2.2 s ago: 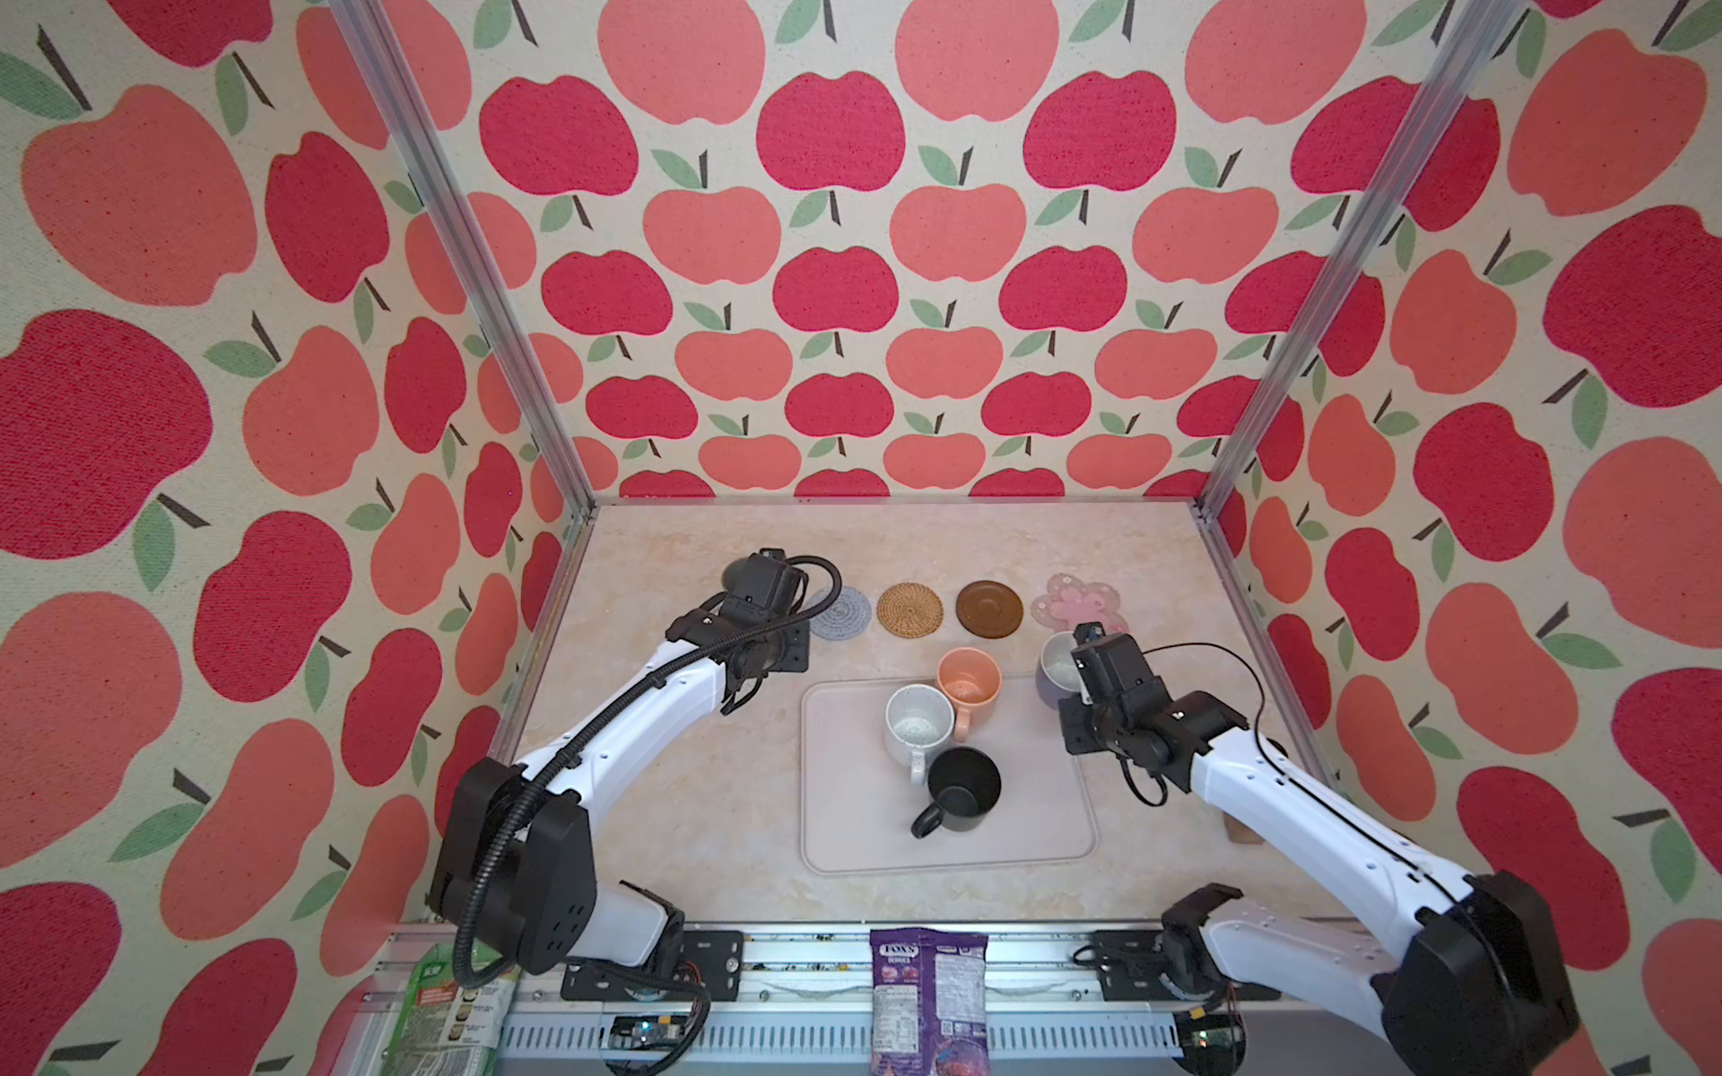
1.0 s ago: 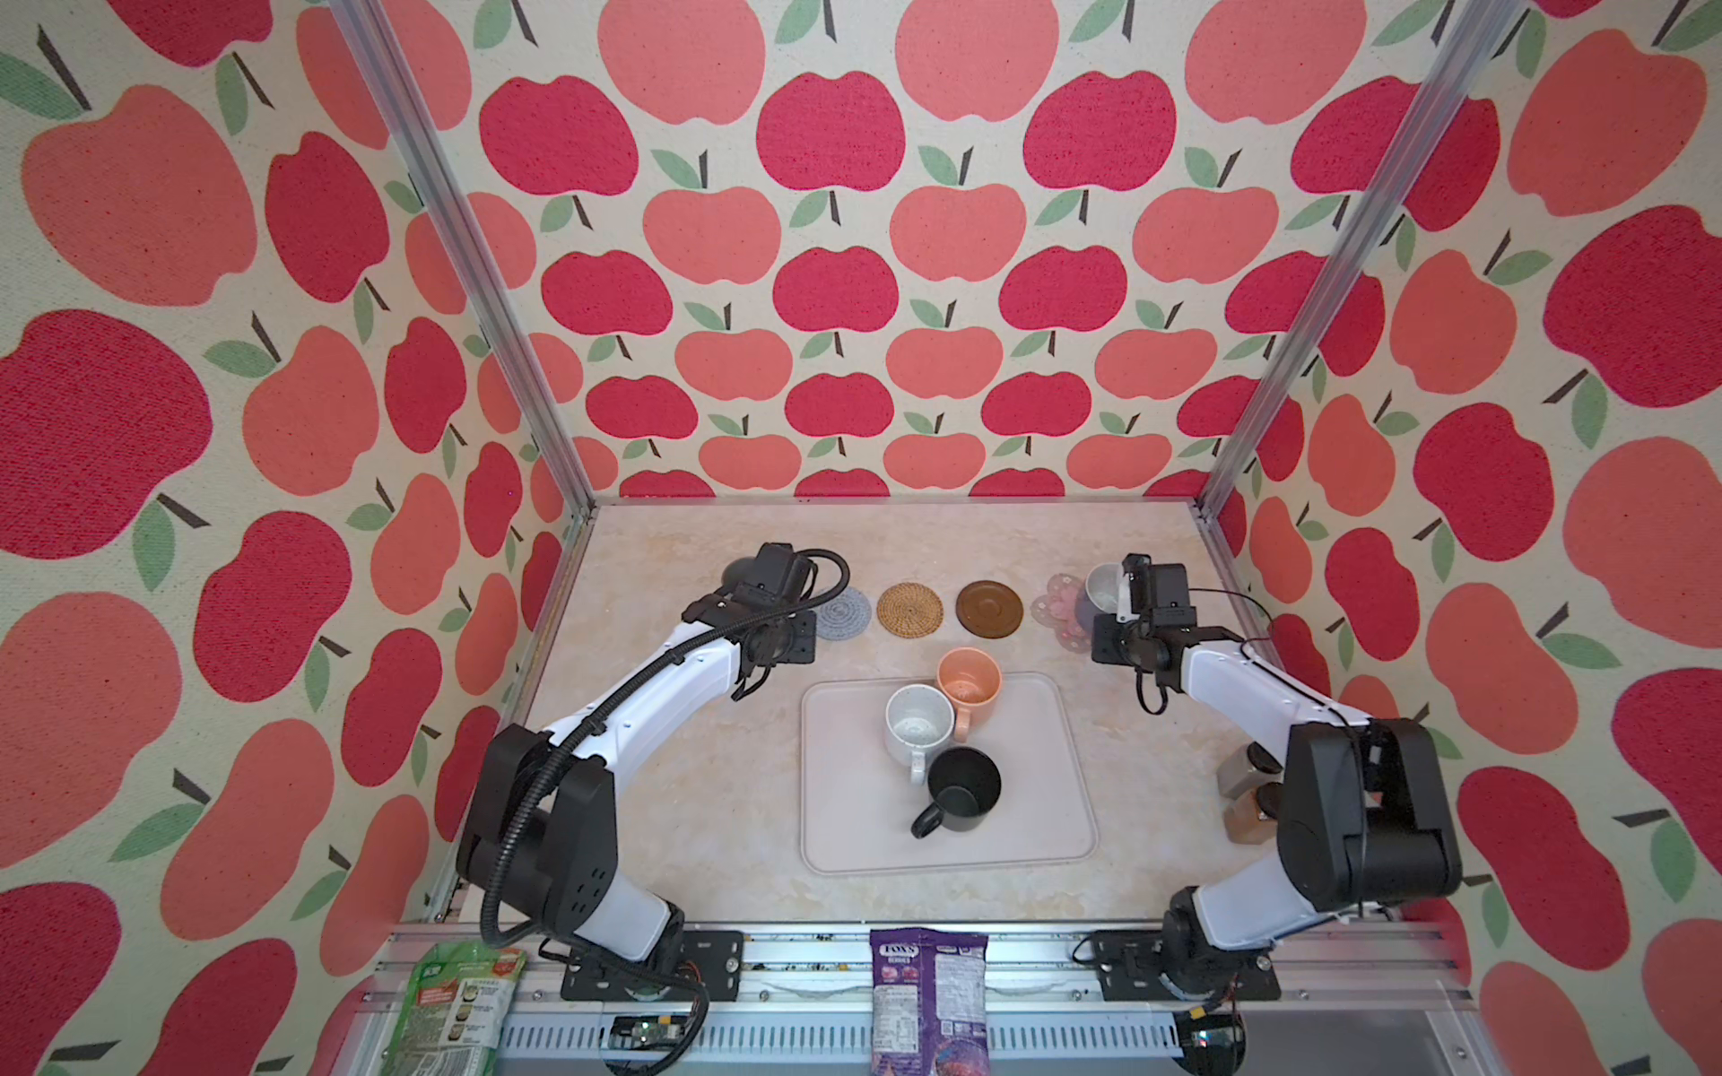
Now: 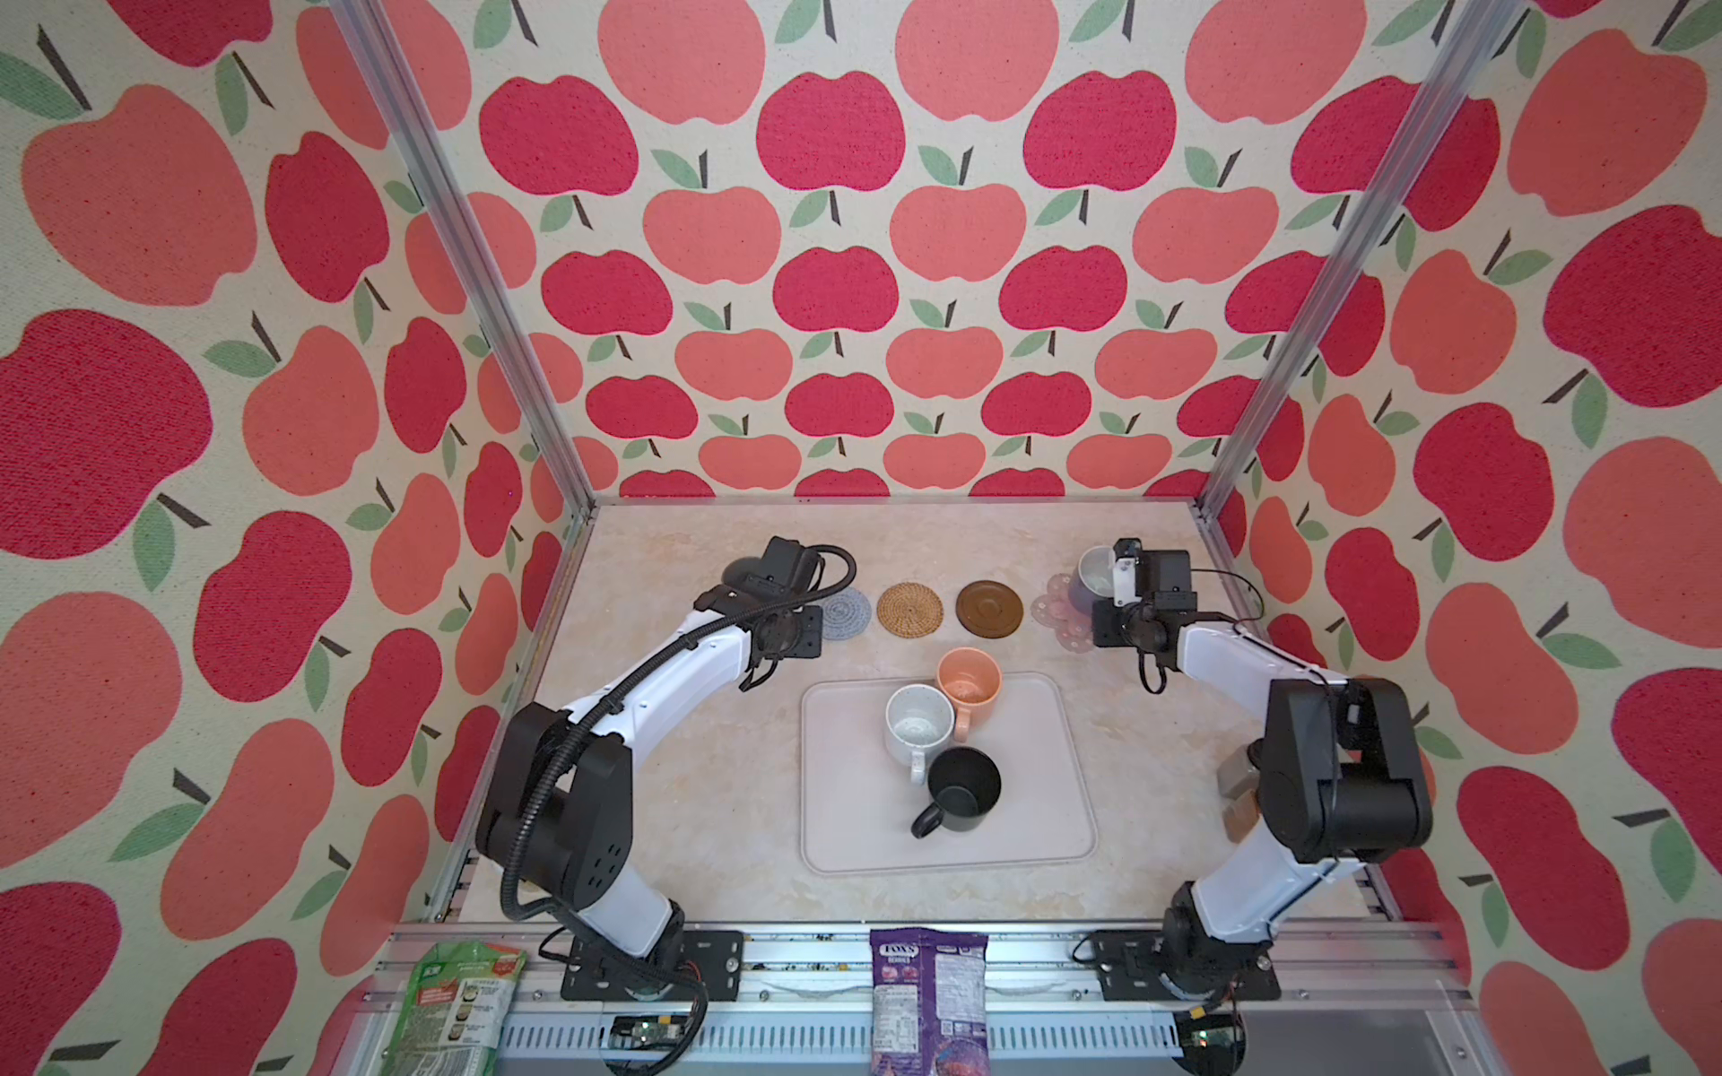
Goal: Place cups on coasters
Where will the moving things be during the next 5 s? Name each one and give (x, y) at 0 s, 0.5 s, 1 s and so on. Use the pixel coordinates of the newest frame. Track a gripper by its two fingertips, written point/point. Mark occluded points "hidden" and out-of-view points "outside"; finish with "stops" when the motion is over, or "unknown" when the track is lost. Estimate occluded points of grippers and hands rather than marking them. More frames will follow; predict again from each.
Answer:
left gripper: (756, 619)/(770, 616) (756, 619)/(770, 616) (758, 619)/(771, 616) (759, 619)/(772, 616) (759, 619)/(772, 616) (759, 620)/(772, 617) (759, 621)/(772, 619) (758, 622)/(775, 619) (754, 626)/(793, 620) (766, 650)/(809, 646) (793, 688)/(836, 685)
right gripper: (1098, 616)/(1111, 616) (1094, 618)/(1107, 618) (1092, 623)/(1106, 620) (1092, 624)/(1106, 621) (1092, 624)/(1106, 621) (1091, 623)/(1107, 619) (1089, 621)/(1109, 615) (1088, 621)/(1115, 610) (1100, 622)/(1125, 605) (1100, 650)/(1121, 628) (1092, 670)/(1113, 646)

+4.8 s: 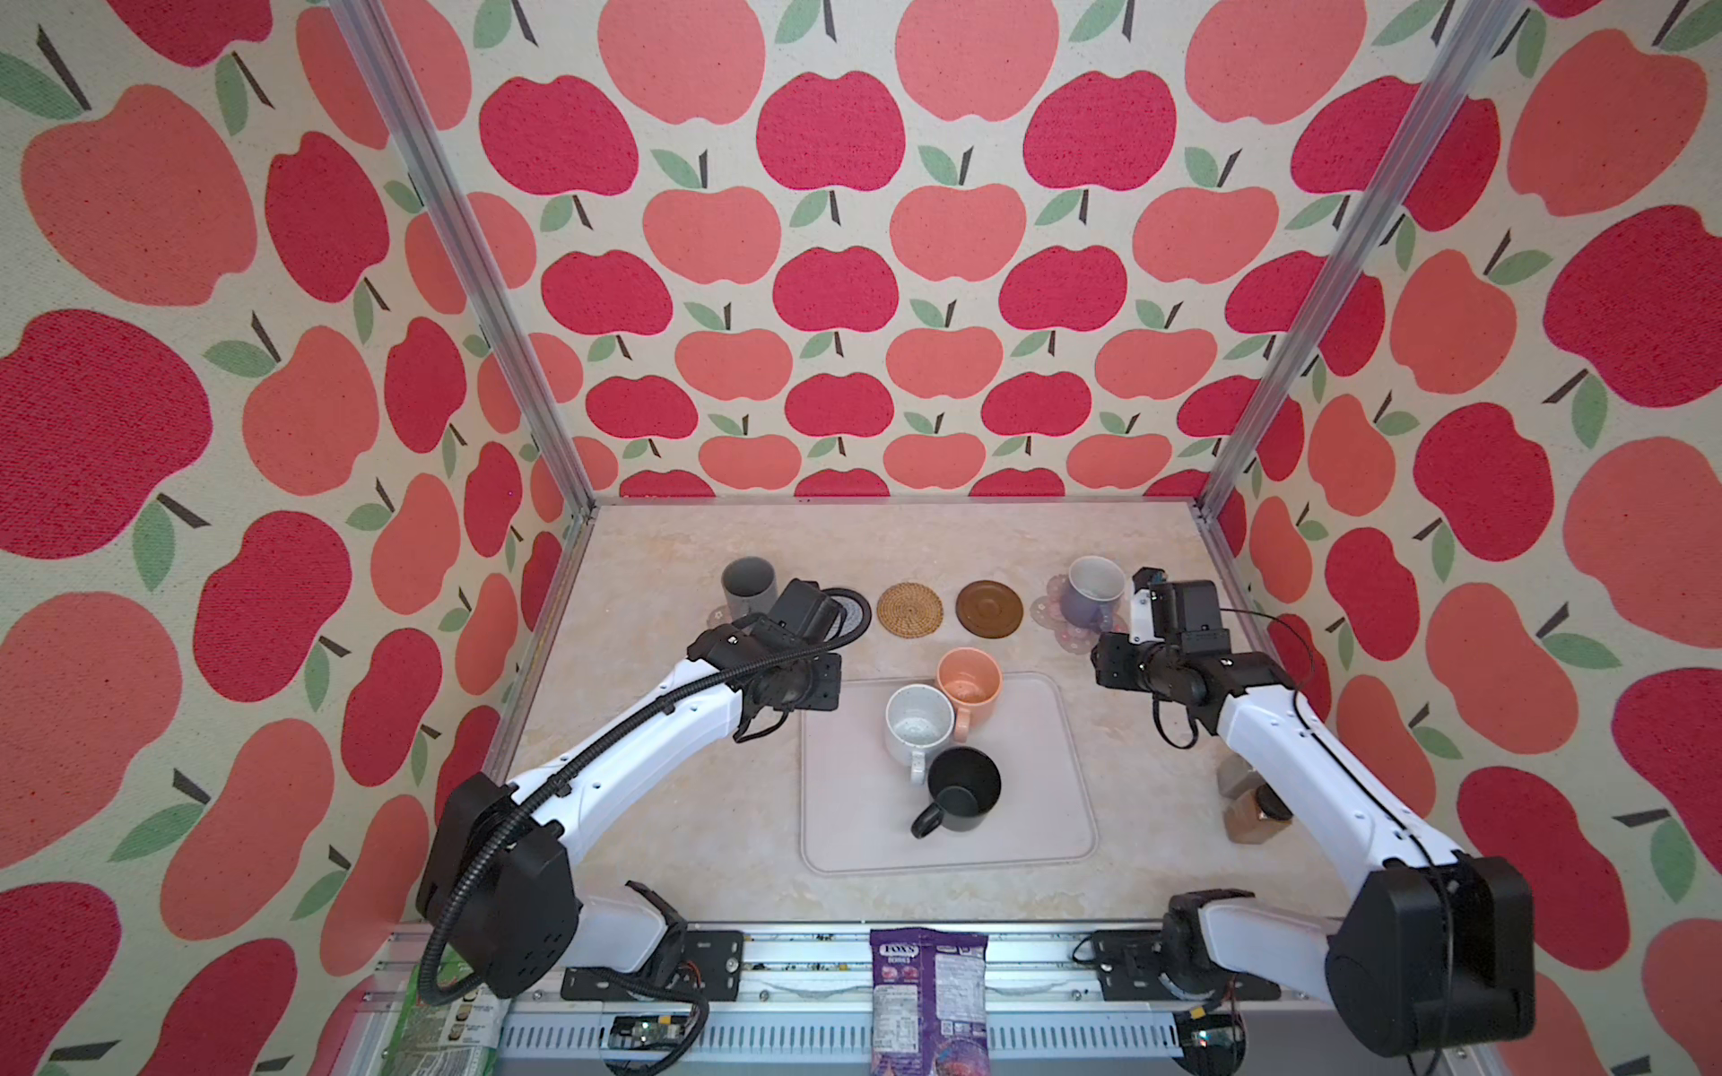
left gripper: (778, 672)/(821, 670) (823, 718)/(866, 716) (853, 737)/(896, 734) (877, 748)/(920, 745) (884, 748)/(927, 745) (884, 749)/(926, 748) (869, 744)/(906, 752) (858, 738)/(894, 752) stops

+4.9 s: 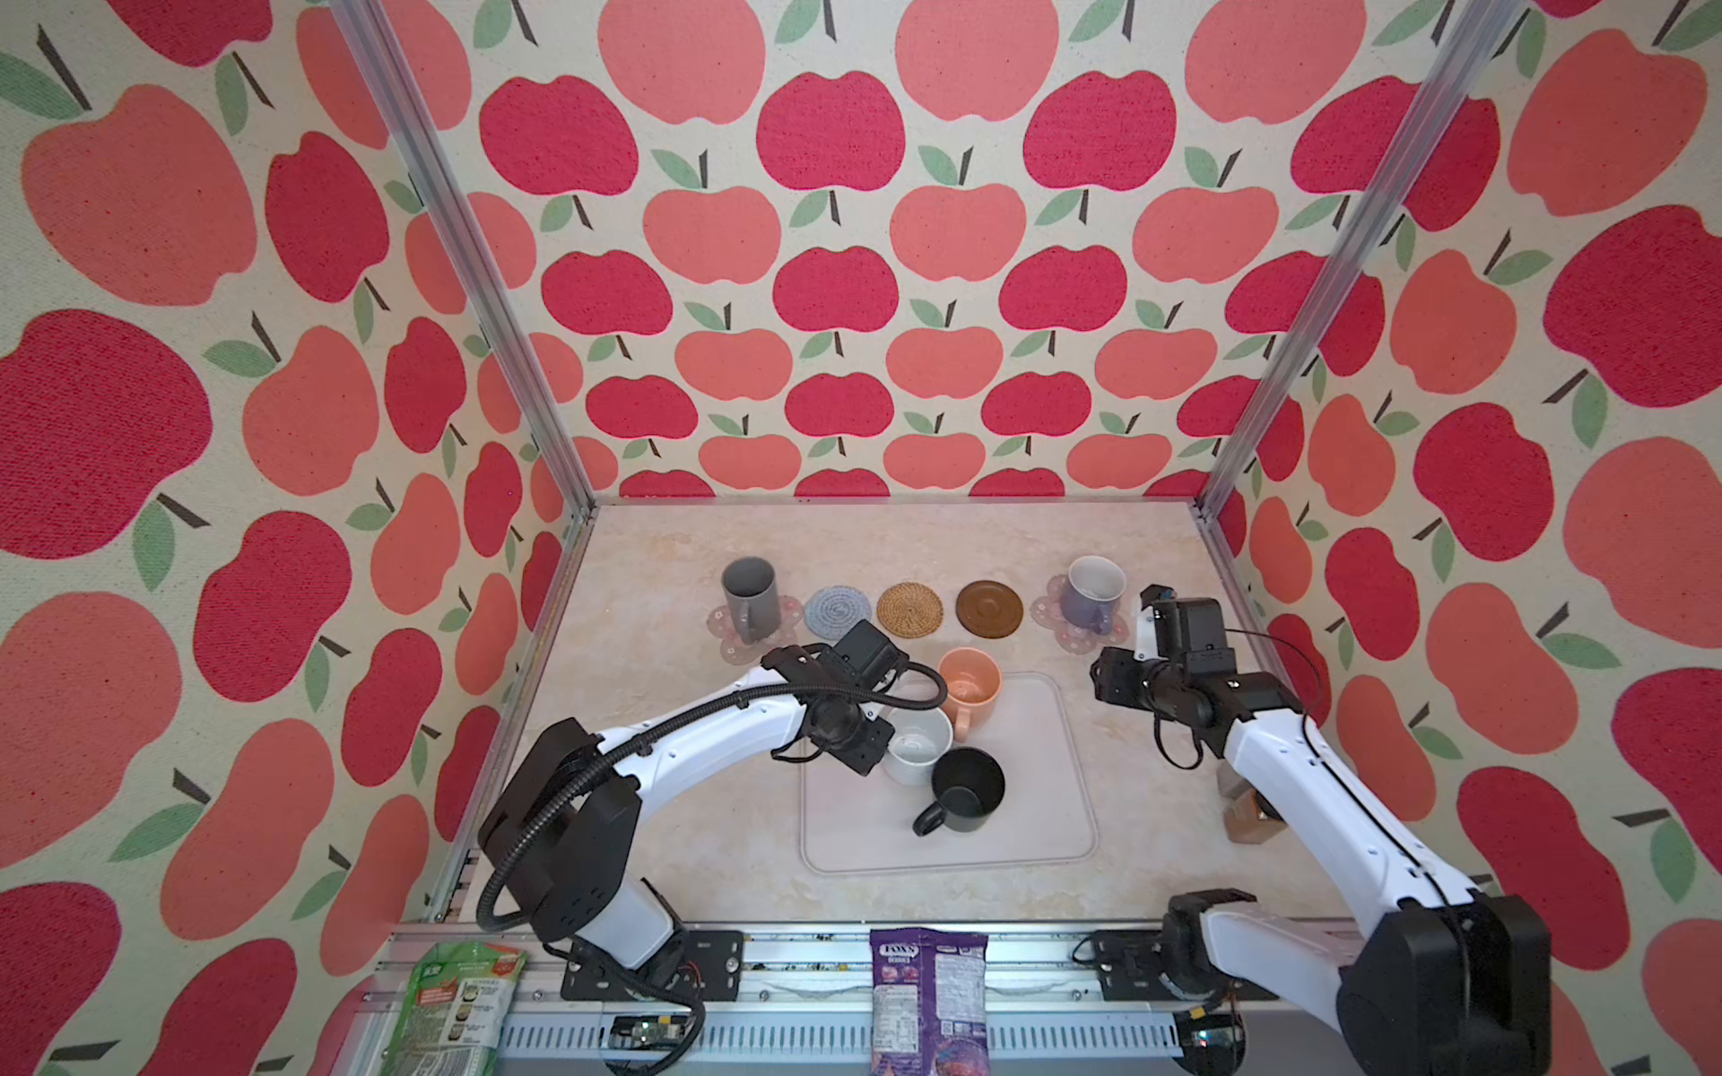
white mug: (915, 740) (915, 732) (913, 732) (913, 732) (913, 732) (907, 728) (891, 706) (871, 670) (852, 631) (842, 609) (834, 589)
left gripper: (856, 732)/(888, 753) (869, 742)/(896, 761) (866, 744)/(893, 763) (869, 745)/(892, 761) (879, 750)/(893, 760) (879, 752)/(890, 760) (869, 731)/(880, 738) (856, 697)/(867, 702) (844, 657)/(855, 663) (834, 631)/(846, 635) (826, 608)/(840, 611)

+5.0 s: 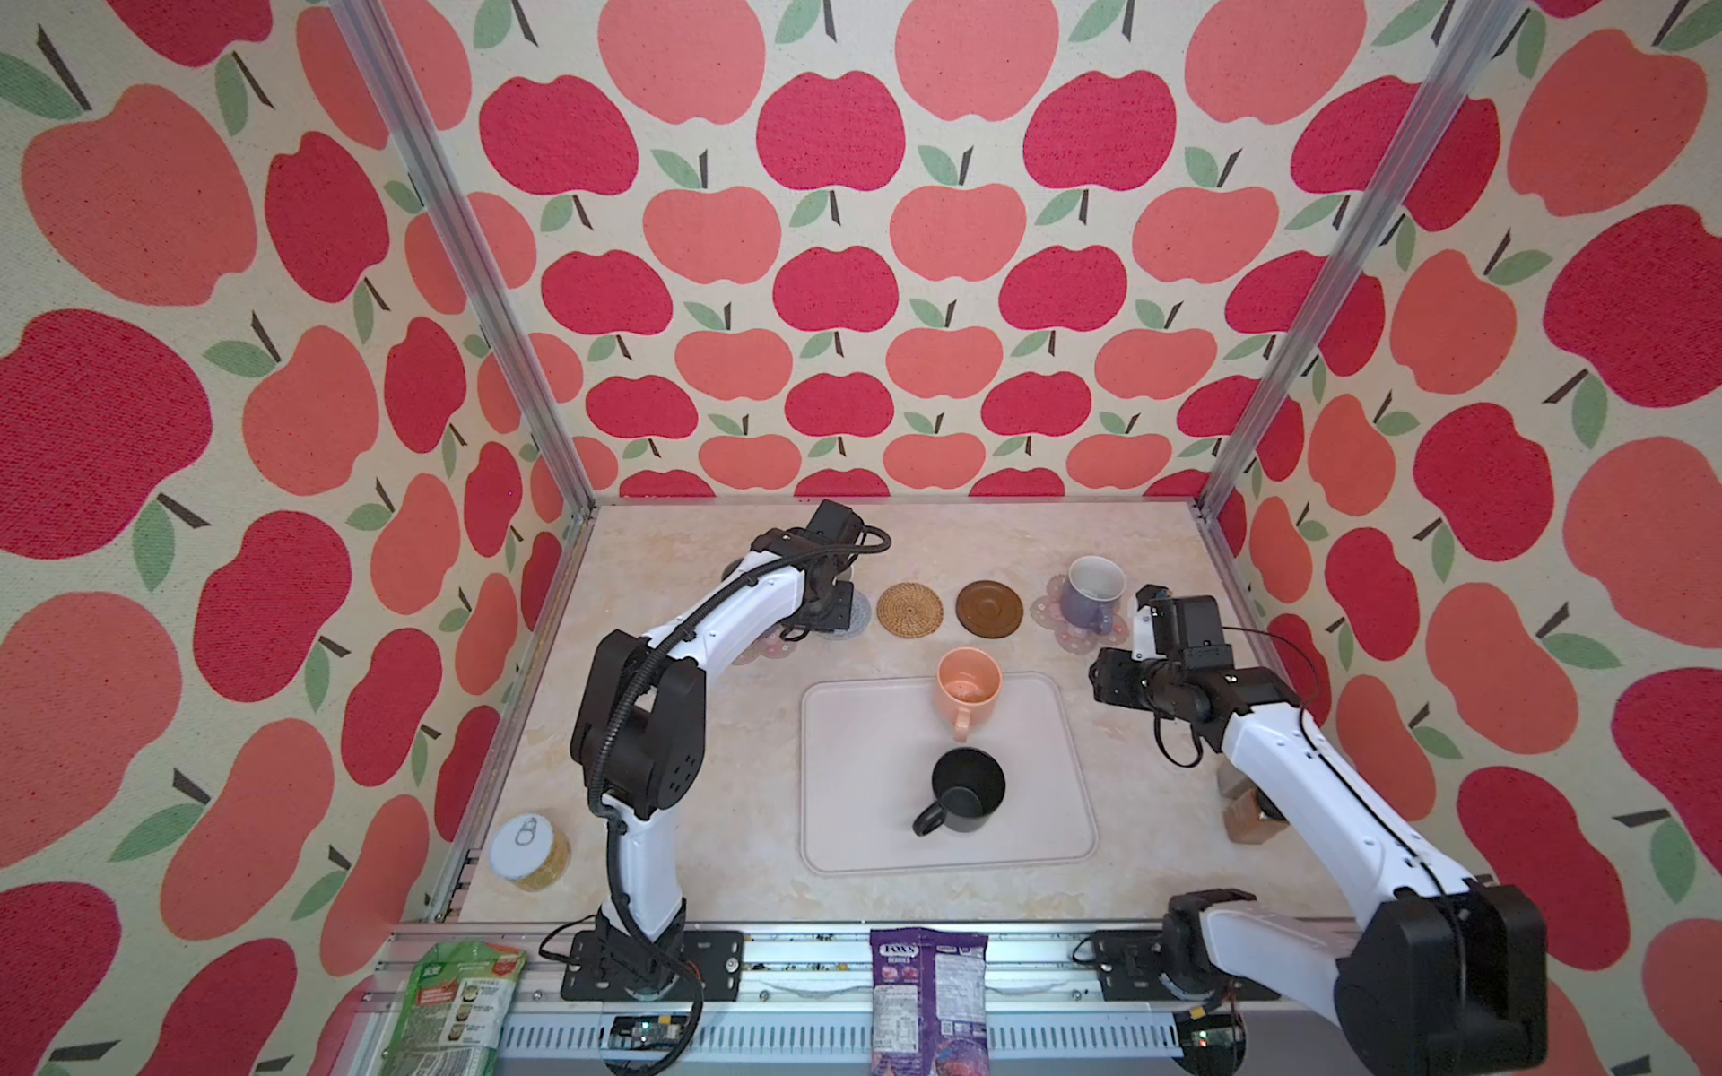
left gripper: (826, 608)/(839, 611) (832, 608)/(845, 611) (834, 610)/(848, 612) (834, 613)/(848, 616) (832, 619)/(851, 620) (828, 623)/(860, 623) (826, 624)/(866, 624) (824, 626)/(864, 626) (829, 635)/(870, 637) (839, 657)/(880, 662) (852, 681)/(891, 688)
right gripper: (1090, 678)/(1109, 654) (1090, 678)/(1109, 654) (1090, 678)/(1109, 654) (1090, 678)/(1109, 654) (1092, 681)/(1110, 657) (1092, 687)/(1111, 663) (1094, 691)/(1113, 666) (1089, 695)/(1108, 669) (1061, 703)/(1078, 676) (1036, 719)/(1054, 694) (1026, 736)/(1047, 713)

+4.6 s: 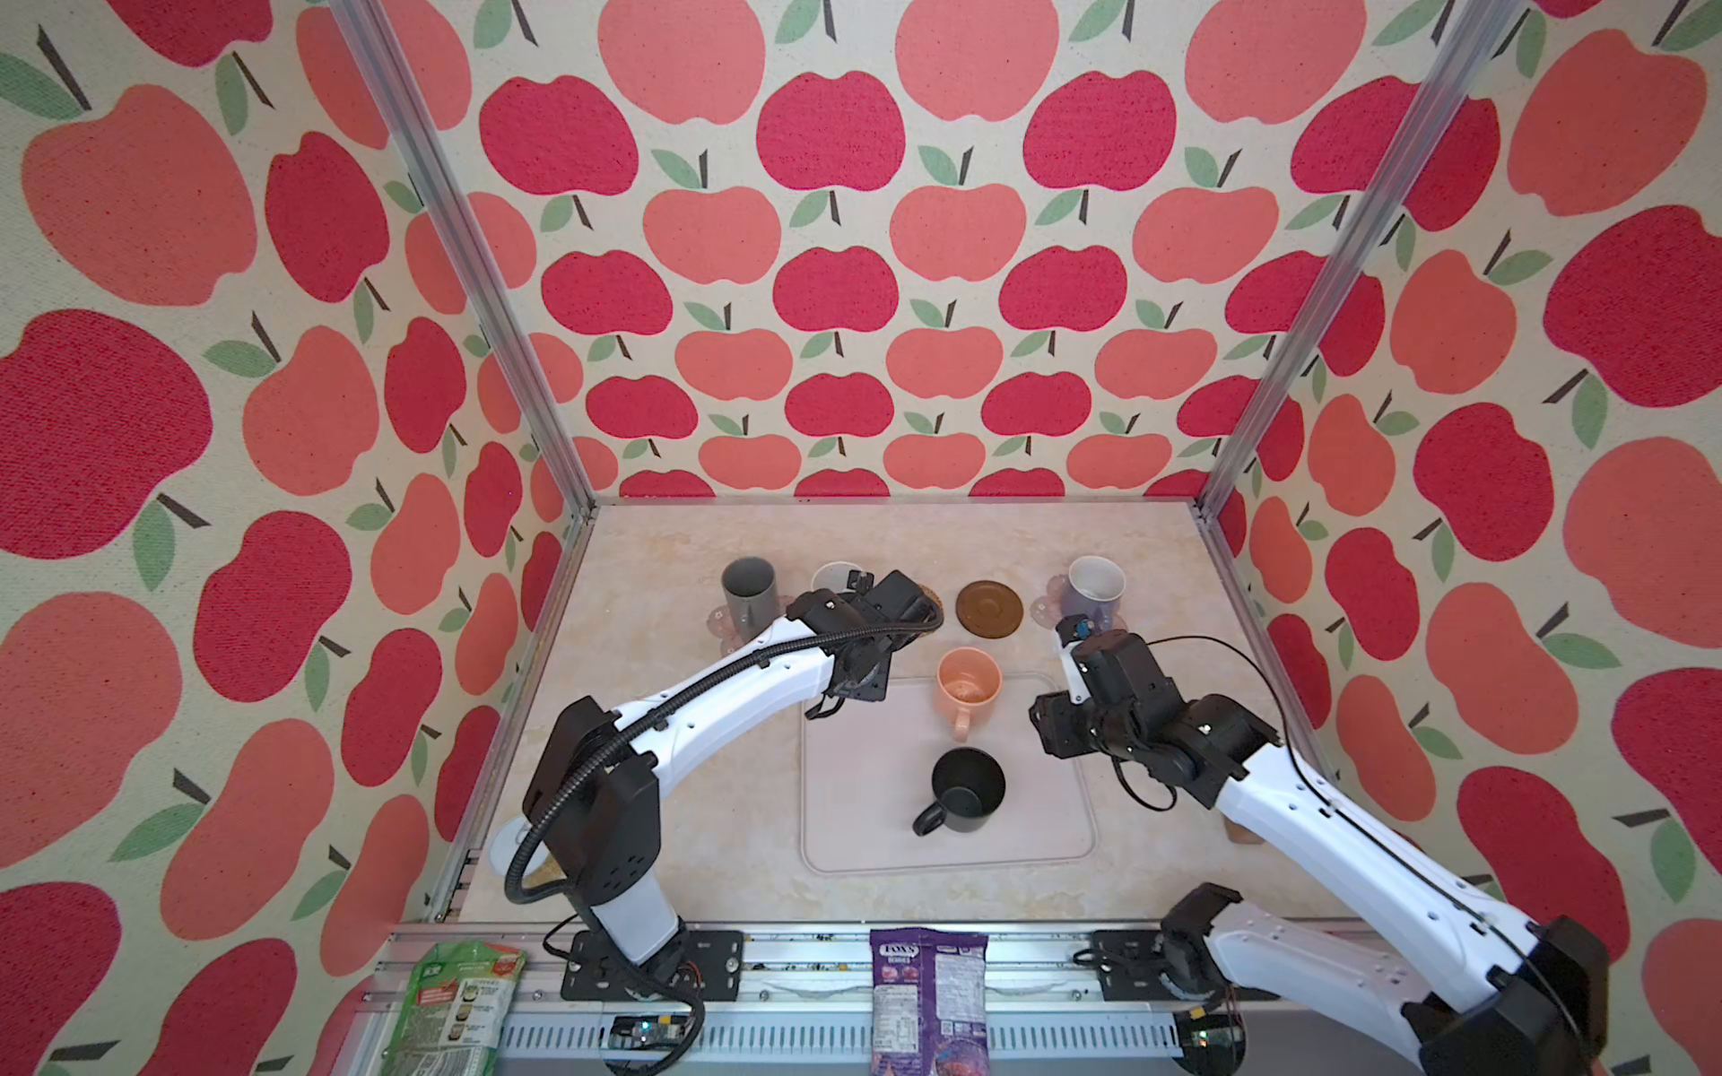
left gripper: (842, 664)/(883, 670) (856, 686)/(895, 694) (869, 708)/(907, 719) (874, 710)/(912, 721) (821, 724)/(861, 726) (815, 699)/(858, 699) (804, 681)/(847, 678) stops
right gripper: (1030, 724)/(1049, 699) (1024, 741)/(1046, 718) (1018, 758)/(1042, 736) (1020, 761)/(1044, 740) (1009, 759)/(1033, 737) (982, 734)/(1009, 718) (972, 734)/(1000, 718) (953, 731)/(982, 718) (957, 728)/(980, 718) (972, 726)/(992, 718) (1002, 726)/(1019, 714)

